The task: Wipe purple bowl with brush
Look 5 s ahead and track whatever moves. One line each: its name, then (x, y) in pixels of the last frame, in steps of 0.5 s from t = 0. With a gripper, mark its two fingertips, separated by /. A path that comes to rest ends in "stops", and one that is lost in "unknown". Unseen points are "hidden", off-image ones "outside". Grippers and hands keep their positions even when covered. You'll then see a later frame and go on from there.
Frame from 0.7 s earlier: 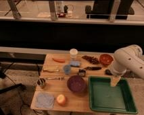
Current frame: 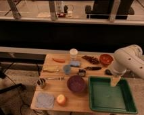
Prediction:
robot gripper: (113, 87)/(112, 85) (111, 87)/(110, 85) (109, 87)/(108, 85) (107, 87)/(106, 85) (106, 87)/(105, 85) (104, 87)/(103, 85) (102, 87)/(101, 85) (100, 88)/(99, 85) (98, 87)/(98, 85) (97, 83)/(97, 81) (96, 79)/(95, 77)

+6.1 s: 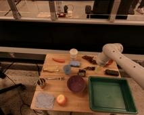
robot gripper: (97, 73)/(96, 70) (97, 73)/(96, 70) (98, 74)/(97, 70) (99, 74)/(98, 70) (100, 74)/(98, 70) (99, 75)/(98, 70) (99, 74)/(98, 69) (99, 74)/(98, 68) (99, 74)/(98, 68) (99, 73)/(98, 68) (98, 72)/(97, 68)

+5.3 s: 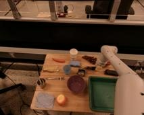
black-handled dish brush: (88, 70) (88, 70) (88, 70) (87, 68) (85, 67) (85, 66) (86, 65) (86, 64) (87, 68) (86, 71) (84, 75)
robot gripper: (97, 70)/(97, 68) (98, 72)/(97, 69) (98, 70)/(98, 68) (97, 67)/(96, 65) (93, 65)/(92, 61) (91, 64)/(90, 59) (90, 63)/(89, 58) (90, 63)/(89, 58) (91, 67)/(90, 61) (91, 71)/(90, 65) (89, 75)/(88, 69)

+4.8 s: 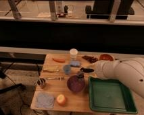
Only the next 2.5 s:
black-handled dish brush: (84, 73) (83, 77) (83, 78) (82, 78) (81, 78) (77, 77)
robot gripper: (89, 73)/(88, 67) (88, 78)/(87, 71) (86, 78)/(86, 72) (85, 78)/(84, 72) (83, 77)/(82, 72) (80, 76)/(79, 71)

